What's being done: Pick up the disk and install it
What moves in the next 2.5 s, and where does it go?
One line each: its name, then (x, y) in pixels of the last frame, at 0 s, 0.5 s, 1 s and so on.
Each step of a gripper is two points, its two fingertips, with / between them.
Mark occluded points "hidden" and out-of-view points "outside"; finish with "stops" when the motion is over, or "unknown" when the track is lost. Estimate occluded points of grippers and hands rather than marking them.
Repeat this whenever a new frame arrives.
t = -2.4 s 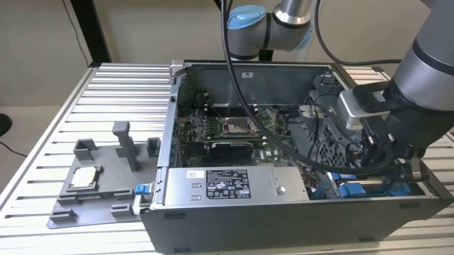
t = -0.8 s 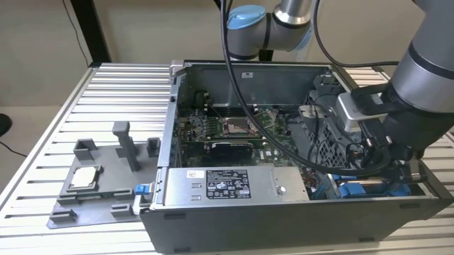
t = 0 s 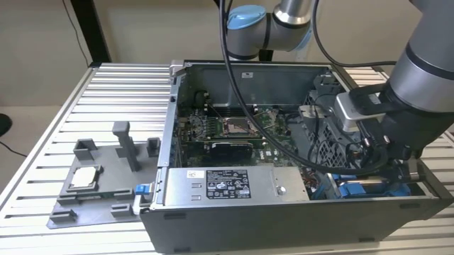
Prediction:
gripper: (369, 168)/(369, 168) (368, 167)/(368, 167) (367, 168)/(367, 168) (366, 170)/(366, 170) (366, 170)/(366, 170) (360, 142)/(383, 188)

